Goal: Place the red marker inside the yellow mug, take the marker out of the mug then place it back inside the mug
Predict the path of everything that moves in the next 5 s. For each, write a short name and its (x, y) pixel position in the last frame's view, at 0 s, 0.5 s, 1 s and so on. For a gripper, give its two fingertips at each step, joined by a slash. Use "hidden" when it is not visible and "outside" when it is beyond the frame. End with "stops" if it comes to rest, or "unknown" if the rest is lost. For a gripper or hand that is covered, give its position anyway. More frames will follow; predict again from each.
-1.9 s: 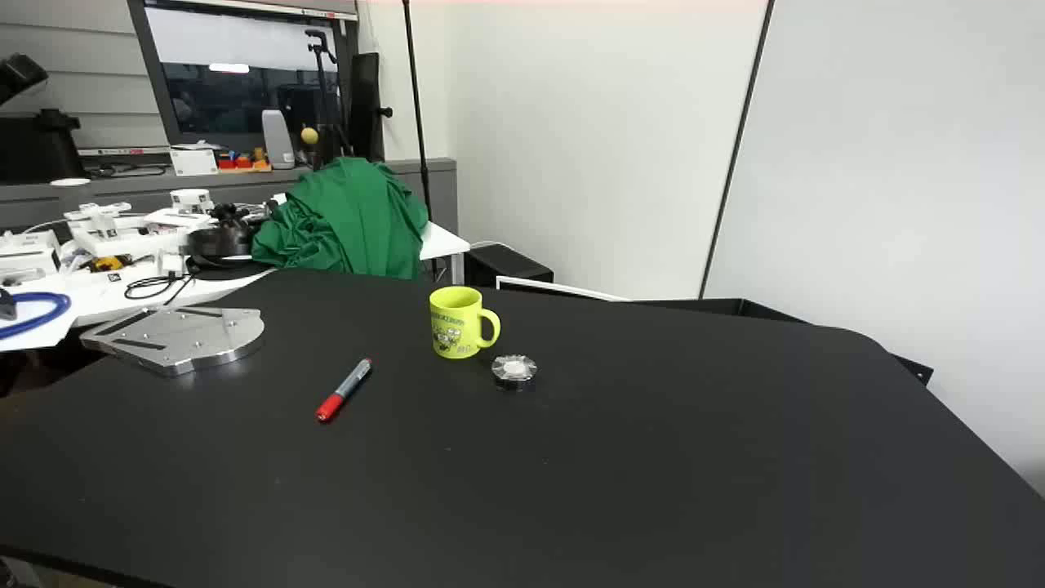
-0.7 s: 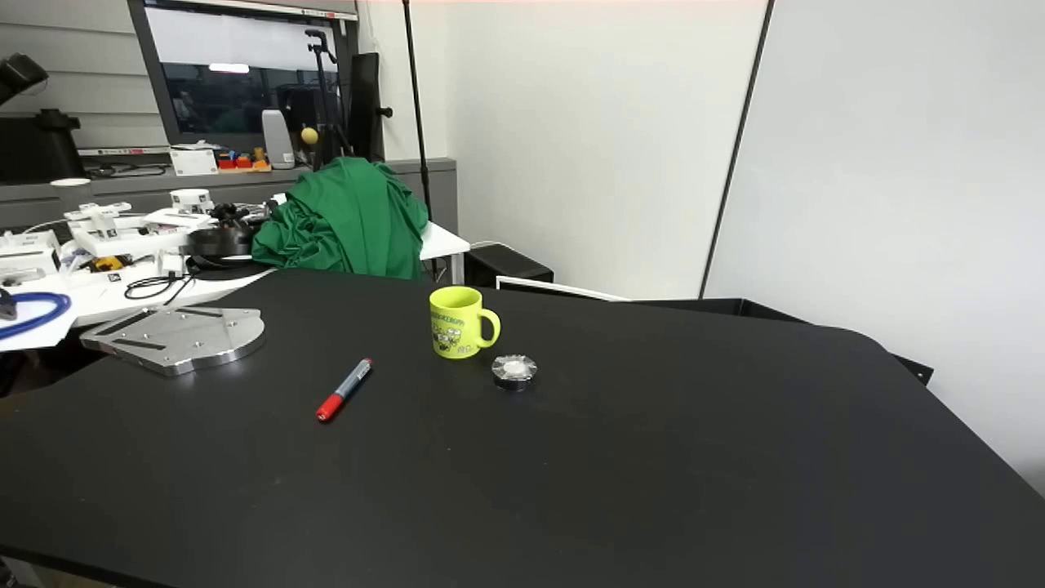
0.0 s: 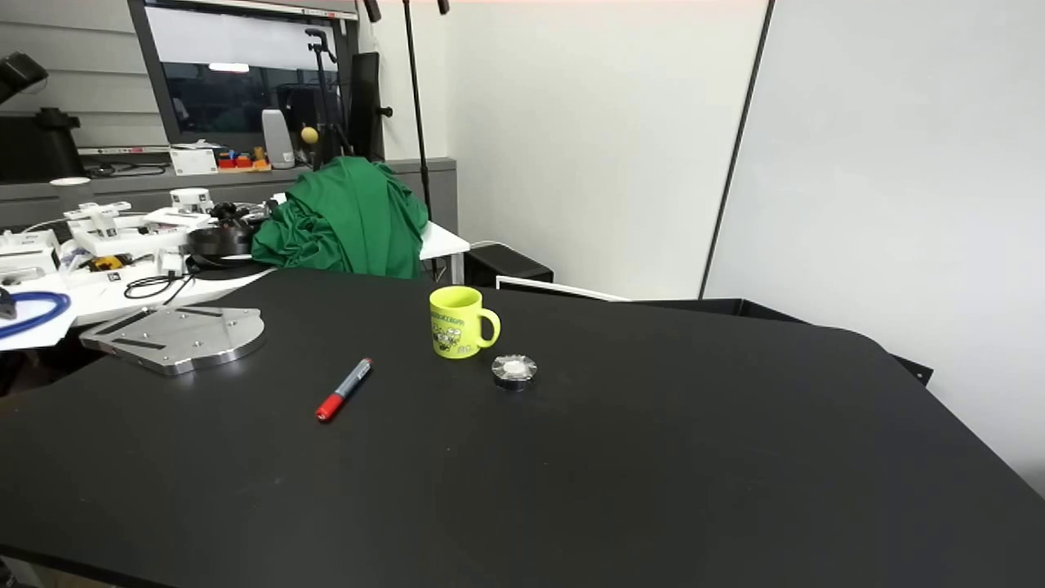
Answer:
red marker: (345, 390) (345, 390) (345, 390) (345, 390) (345, 390) (345, 390) (345, 390) (344, 390) (341, 389) (342, 388) (361, 365)
gripper: (443, 10)/(379, 18) (419, 113)/(364, 115) (379, 168)/(322, 169) (370, 195)/(311, 198) (372, 226)/(314, 227) (374, 316)/(321, 310) (371, 356)/(321, 345) (371, 366)/(322, 355) (365, 376)/(335, 369) (361, 378)/(350, 375) (391, 358)/(380, 355)

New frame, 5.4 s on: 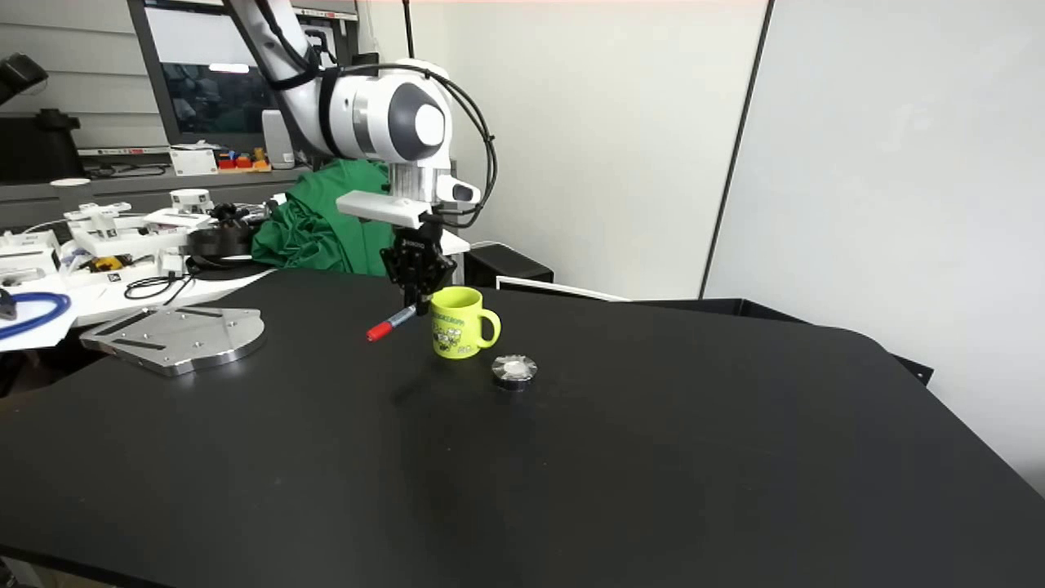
red marker: (394, 322) (397, 289) (402, 260) (418, 264) (422, 260) (426, 257) (431, 255) (440, 265) (442, 274) (447, 290) (462, 313)
gripper: (421, 313)/(411, 310) (410, 278)/(402, 273) (434, 276)/(429, 269) (443, 283)/(442, 275) (443, 269)/(444, 261) (443, 271)/(446, 263) (445, 281)/(449, 274) (456, 294)/(461, 286) (456, 301)/(460, 293) (452, 306)/(456, 298) (451, 310)/(462, 291)

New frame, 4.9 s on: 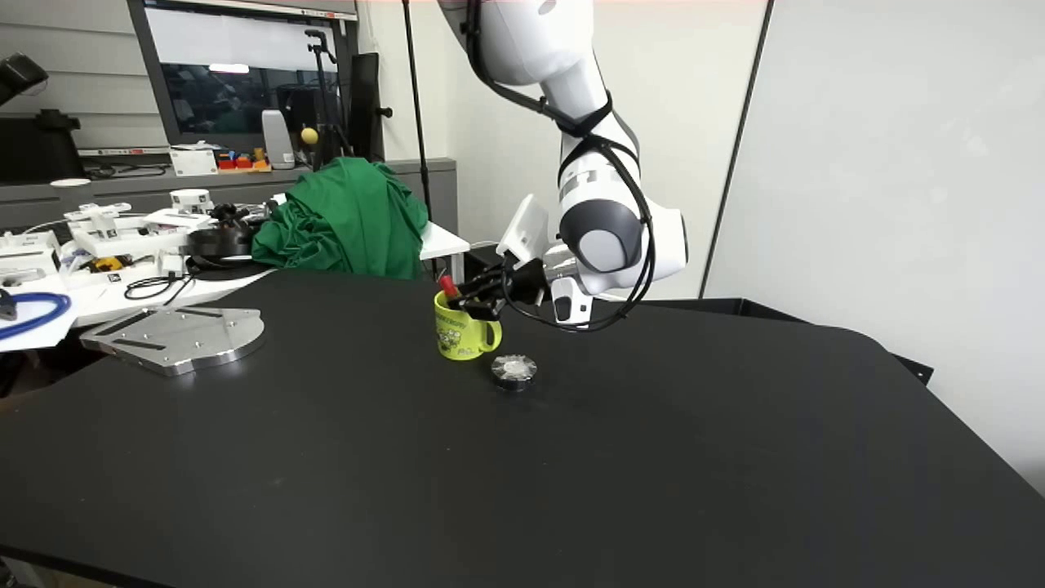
gripper: (451, 309)/(459, 294) (449, 312)/(466, 281) (434, 278)/(449, 243) (415, 260)/(412, 224) (442, 275)/(415, 242) (491, 281)/(451, 256) (512, 285)/(468, 263) (520, 291)/(474, 272) (520, 292)/(477, 274) (512, 298)/(471, 281) (507, 307)/(475, 293)

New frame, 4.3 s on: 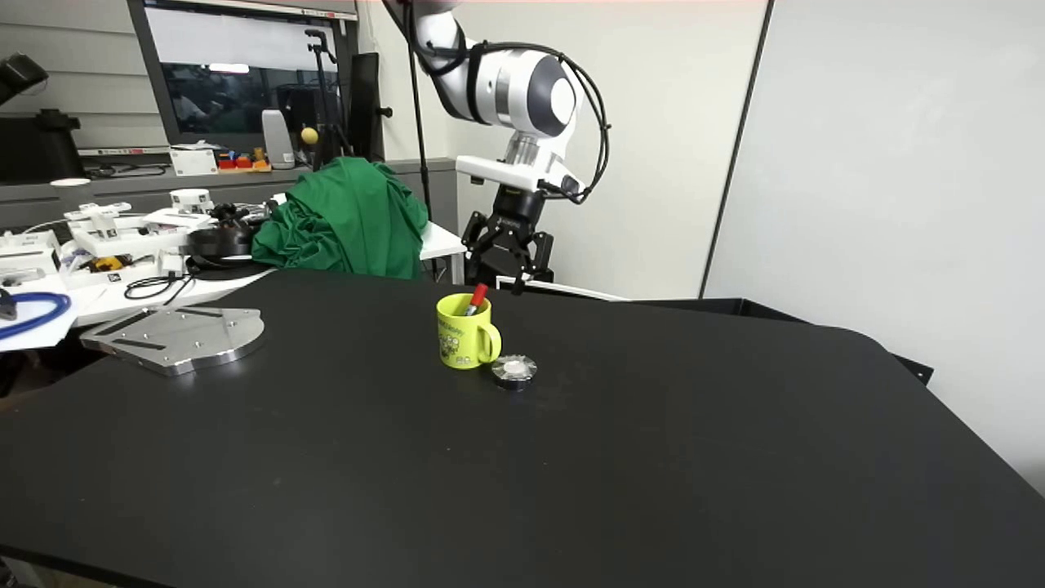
red marker: (467, 319) (470, 320) (473, 321) (476, 316) (480, 290) (498, 267) (543, 278) (584, 339) (596, 411) (586, 437) (582, 455)
gripper: (514, 295)/(472, 278) (512, 304)/(472, 288) (500, 306)/(481, 297) (495, 298)/(486, 295) (498, 270)/(489, 267) (511, 238)/(502, 235) (561, 243)/(551, 240) (624, 314)/(613, 308) (633, 395)/(622, 386) (626, 423)/(616, 414) (612, 420)/(582, 399)

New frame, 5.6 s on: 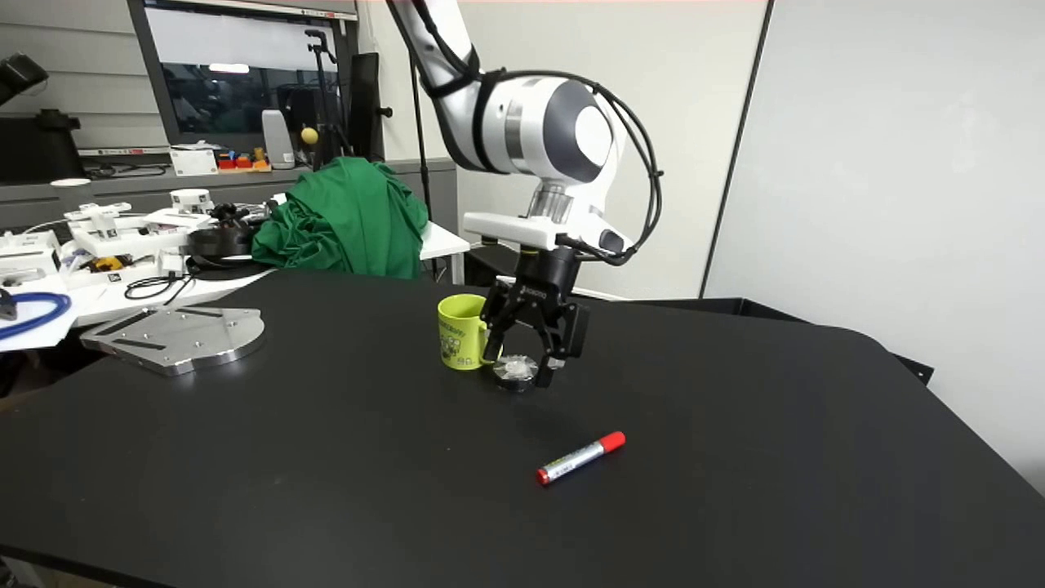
gripper: (540, 385)/(492, 361) (515, 387)/(458, 362) (587, 371)/(519, 356) (604, 384)/(545, 356) (605, 388)/(546, 359) (604, 393)/(547, 363) (583, 423)/(536, 382) (593, 452)/(547, 409) (604, 478)/(557, 434) (597, 498)/(552, 455) (586, 491)/(564, 469)

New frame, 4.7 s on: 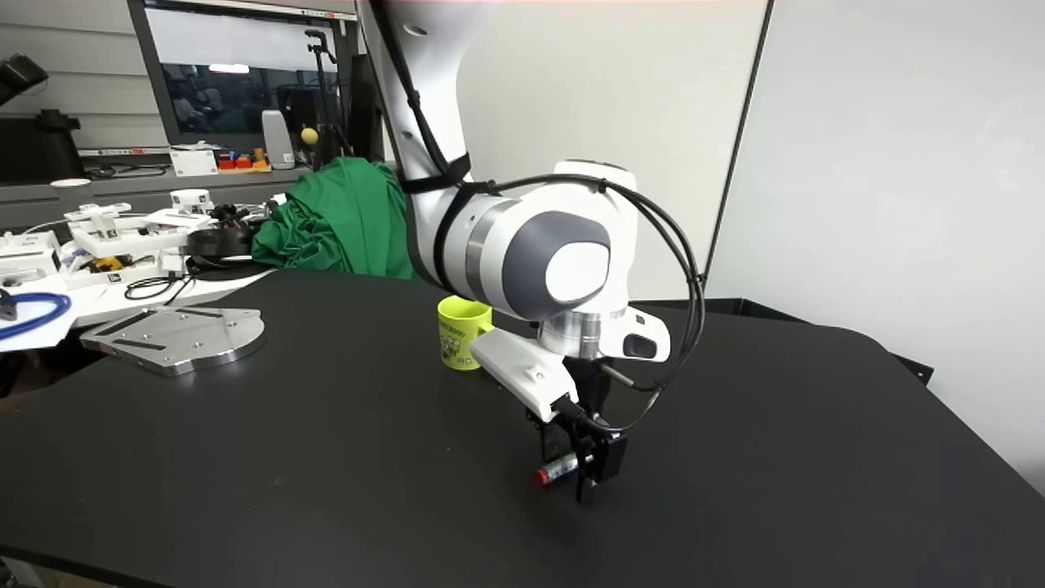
red marker: (581, 459) (590, 463) (589, 446) (561, 371) (522, 308) (496, 280) (480, 281) (464, 271) (457, 269) (461, 291) (460, 315)
gripper: (586, 493)/(552, 460) (587, 492)/(575, 479) (578, 469)/(567, 458) (547, 383)/(540, 376) (509, 314)/(503, 310) (476, 282)/(471, 278) (464, 289)/(461, 284) (446, 268)/(444, 262) (435, 267)/(433, 262) (443, 291)/(443, 285) (440, 314)/(441, 306)

